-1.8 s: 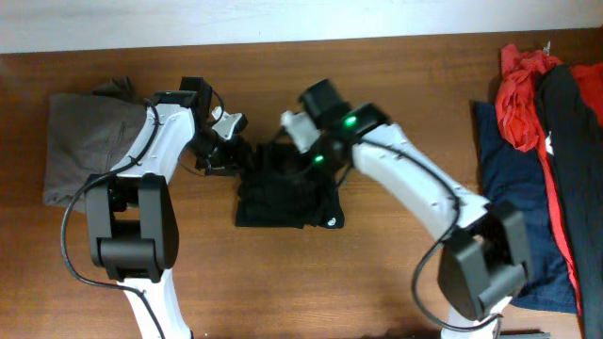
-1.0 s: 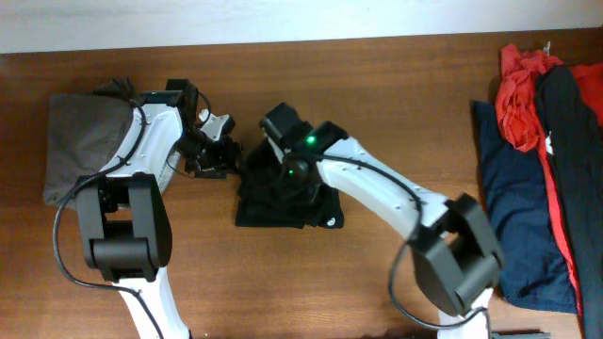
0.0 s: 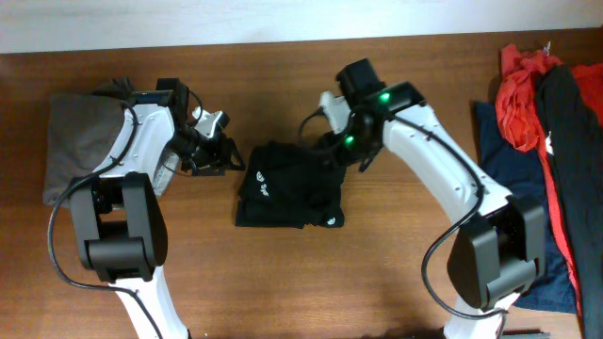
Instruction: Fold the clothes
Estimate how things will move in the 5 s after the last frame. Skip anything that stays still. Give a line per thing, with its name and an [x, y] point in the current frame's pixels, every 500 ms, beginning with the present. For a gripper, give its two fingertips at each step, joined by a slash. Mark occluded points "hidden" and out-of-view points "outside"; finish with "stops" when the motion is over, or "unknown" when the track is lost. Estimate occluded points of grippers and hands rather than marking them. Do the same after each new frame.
black garment with white logo: [289, 186] [289, 186] [289, 186] [291, 186] [296, 186] [319, 193] [319, 195] [319, 195] [319, 196] [318, 199] [314, 203]
robot's left gripper: [226, 172]/[244, 167] [218, 176]/[237, 170] [215, 178]/[233, 171] [215, 177]/[233, 171] [247, 169]/[251, 168] [241, 169]/[252, 166] [256, 167]/[278, 164] [275, 182]/[303, 172] [262, 174]/[266, 173] [285, 195]/[291, 198] [277, 169]/[287, 171]
robot's right gripper: [321, 163]/[340, 156] [272, 195]/[293, 179] [321, 188]/[322, 187] [338, 196]/[350, 189] [290, 167]/[296, 164] [369, 196]/[371, 196] [364, 194]/[373, 192] [344, 182]/[347, 182] [338, 174]/[339, 174] [331, 168]/[331, 168] [340, 208]/[340, 208]

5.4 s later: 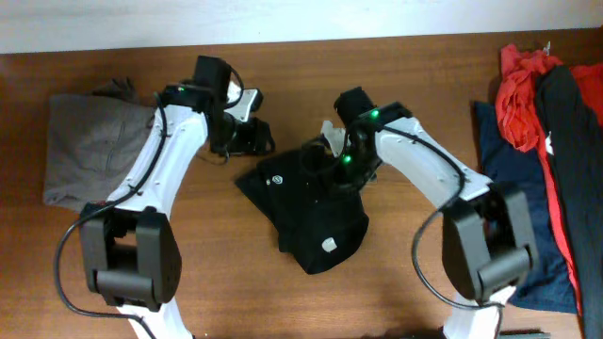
black garment with white logo: [309, 205] [313, 207] [318, 208] [263, 164] [154, 146] [122, 148] stops
robot's left gripper: [251, 149]/[274, 148] [242, 214]/[278, 200] [287, 216]/[303, 198] [260, 170]/[261, 169] [111, 125]/[113, 123] [89, 185]/[96, 151] [107, 156]/[160, 157] [139, 170]/[197, 190] stops
robot's right gripper: [326, 190]/[326, 190] [315, 186]/[315, 186] [314, 187]/[314, 187] [340, 164]/[340, 164] [360, 150]/[360, 150] [364, 156]/[364, 156] [373, 135]/[389, 132] [380, 142]/[428, 128] [399, 118]/[455, 108] [432, 206]/[489, 200] [396, 219]/[442, 207]

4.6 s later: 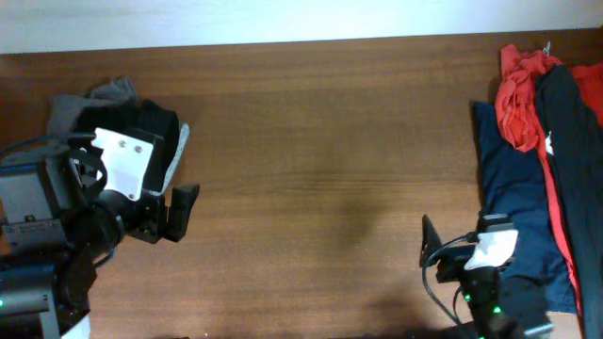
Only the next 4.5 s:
robot's left gripper: [139, 170]/[197, 190] [139, 170]/[197, 190] [139, 170]/[197, 190] [124, 157]/[188, 177] [158, 207]/[215, 226] [169, 220]/[219, 233] stops
robot's right gripper: [424, 216]/[478, 210] [395, 219]/[441, 207] stops

